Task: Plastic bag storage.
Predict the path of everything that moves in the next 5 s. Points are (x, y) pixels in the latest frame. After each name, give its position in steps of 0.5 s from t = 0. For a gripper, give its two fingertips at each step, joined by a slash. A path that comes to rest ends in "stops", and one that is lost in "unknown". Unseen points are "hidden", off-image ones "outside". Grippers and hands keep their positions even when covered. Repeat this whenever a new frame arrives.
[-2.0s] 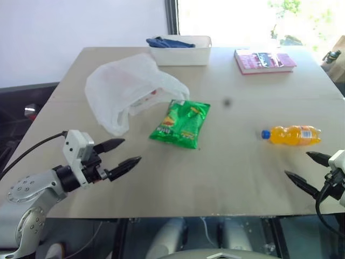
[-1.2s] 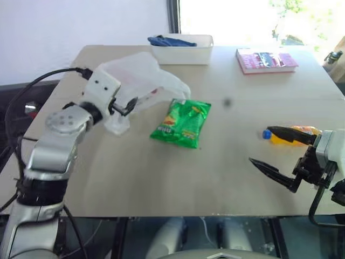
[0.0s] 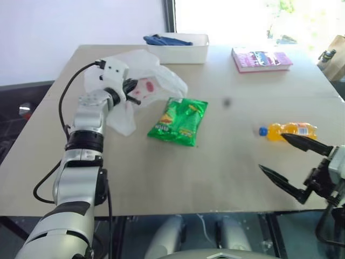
white plastic bag: (132, 87) (135, 90) (135, 91) (138, 92) (144, 92) (147, 97) (156, 103) (166, 105) (171, 105) (176, 106) (176, 109)
green chip bag: (179, 121) (174, 122) (171, 123) (164, 124) (155, 126) (149, 134) (170, 106) (179, 98) (179, 102) (179, 106) (179, 108)
orange drink bottle: (289, 132) (284, 129) (280, 128) (277, 126) (278, 126) (277, 125) (279, 126) (279, 126) (281, 127) stops
left gripper: (137, 80)/(138, 82) (134, 69)/(134, 71) (130, 67)/(130, 69) (134, 71)/(134, 73) (147, 76)/(148, 78) (153, 81)/(154, 83) (155, 93)/(156, 95) (168, 84)/(168, 86) (171, 82)/(172, 83) (174, 80)/(175, 81) (173, 83)/(174, 85)
right gripper: (281, 134)/(258, 165) (211, 129)/(202, 141) (178, 131)/(180, 135) (177, 129)/(177, 131) (172, 126)/(173, 129) (167, 130)/(168, 132) (187, 101)/(187, 103) (209, 98)/(208, 107) (241, 103)/(238, 120) (272, 107)/(266, 133) (277, 116)/(278, 136)

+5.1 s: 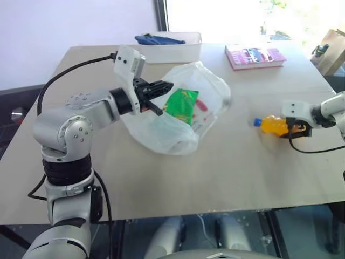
white plastic bag: (176, 109) (178, 109) (179, 110) (174, 113) (163, 113) (166, 108) (171, 111) (172, 111) (172, 113) (170, 118) (174, 118)
green chip bag: (179, 108) (180, 108) (180, 108) (176, 108) (168, 102) (170, 99) (172, 102) (171, 103) (173, 102) (169, 100) (171, 99)
orange drink bottle: (282, 127) (249, 125) (210, 121) (177, 120) (141, 132) (142, 124) (146, 127) (145, 129) (147, 130) (145, 131) (150, 133)
left gripper: (173, 84)/(174, 85) (177, 86)/(177, 87) (182, 89)/(182, 91) (182, 94)/(183, 96) (168, 83)/(168, 85) (165, 75)/(165, 77) (166, 88)/(168, 95) (170, 137)/(176, 153) (185, 149)/(190, 167) (180, 160)/(182, 181) (195, 156)/(188, 177)
right gripper: (278, 117)/(279, 137) (247, 120)/(243, 137) (207, 120)/(200, 132) (174, 112)/(168, 117) (167, 104)/(158, 110) (201, 87)/(184, 100) (228, 78)/(207, 89) (233, 83)/(219, 92) (231, 77)/(229, 79) (229, 72)/(227, 74) (227, 69)/(225, 71)

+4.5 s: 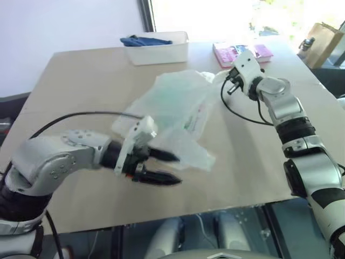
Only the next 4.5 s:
white plastic bag: (170, 118) (174, 118) (177, 118) (173, 117) (170, 118) (169, 105) (171, 72) (174, 39) (189, 68) (196, 99)
green chip bag: (169, 100) (171, 99) (174, 98) (171, 98) (169, 99) (172, 95) (183, 80) (193, 66) (210, 79) (218, 100)
orange drink bottle: (145, 131) (150, 133) (154, 135) (152, 136) (150, 137) (152, 127) (160, 101) (167, 74) (183, 85) (190, 104)
left gripper: (180, 160)/(182, 181) (195, 156)/(188, 177) (211, 152)/(195, 172) (211, 156)/(199, 172) (208, 157)/(200, 169) (206, 158)/(202, 164) outside outside outside (140, 86)/(142, 89)
right gripper: (229, 72)/(227, 74) (227, 69)/(225, 71) (224, 66)/(223, 68) (222, 67)/(221, 69) (221, 70)/(220, 72) (221, 71)/(219, 73) outside outside outside (257, 107)/(256, 110)

